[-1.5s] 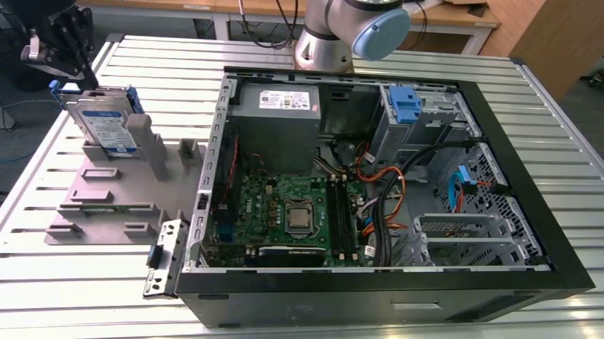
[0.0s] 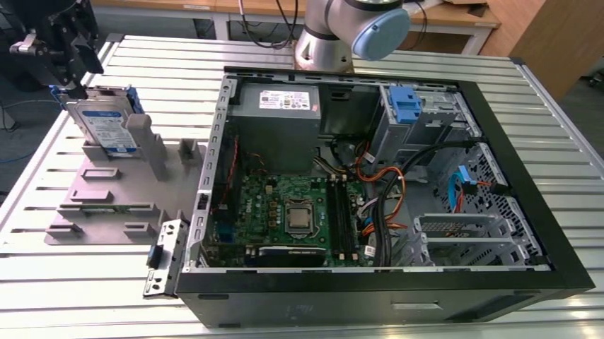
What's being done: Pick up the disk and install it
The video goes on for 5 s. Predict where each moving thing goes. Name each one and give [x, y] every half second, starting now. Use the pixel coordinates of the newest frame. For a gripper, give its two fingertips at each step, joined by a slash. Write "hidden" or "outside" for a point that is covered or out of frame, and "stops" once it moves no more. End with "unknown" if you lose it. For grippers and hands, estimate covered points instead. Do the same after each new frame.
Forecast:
black robot gripper: [78, 97]/[97, 72] [80, 100]/[99, 74] [84, 105]/[101, 79] [87, 110]/[104, 84] [90, 114]/[106, 89] stops

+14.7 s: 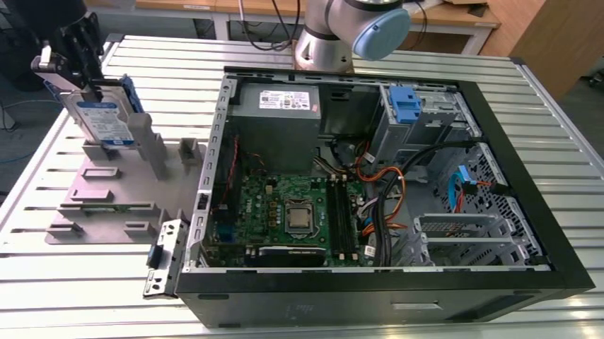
hard disk in blue caddy: [103, 112] [101, 107] [97, 102] [97, 101] [97, 100] [96, 99] [94, 95] [92, 91] [90, 86] [87, 80] [83, 73]
black robot gripper: [92, 101]/[98, 89] [88, 94]/[95, 83] [84, 88]/[92, 76] [84, 87]/[92, 76] [83, 86]/[91, 75] [82, 85]/[90, 73] [80, 80]/[87, 69] [78, 76]/[85, 65] [75, 70]/[82, 58] [71, 62]/[78, 51] [65, 54]/[73, 43]

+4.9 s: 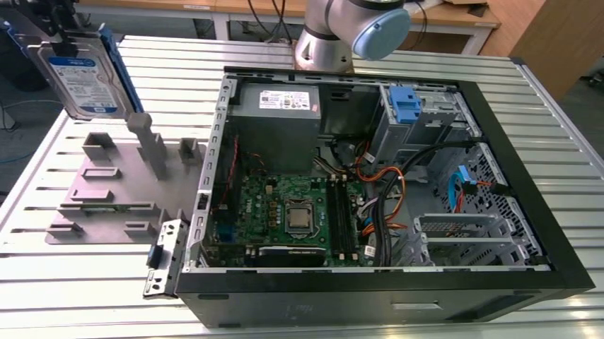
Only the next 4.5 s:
hard disk in blue caddy: [84, 74] [81, 70] [78, 64] [75, 58] [74, 56] [72, 53] [71, 50] [69, 48] [66, 42] [62, 35]
black robot gripper: [66, 56]/[74, 44] [63, 50]/[70, 39] [59, 43]/[67, 33] [55, 37]/[63, 26] [53, 34]/[61, 23] [51, 30]/[59, 20] [49, 27]/[57, 17] [47, 24]/[55, 14] [43, 17]/[51, 8] [38, 8]/[46, 0]

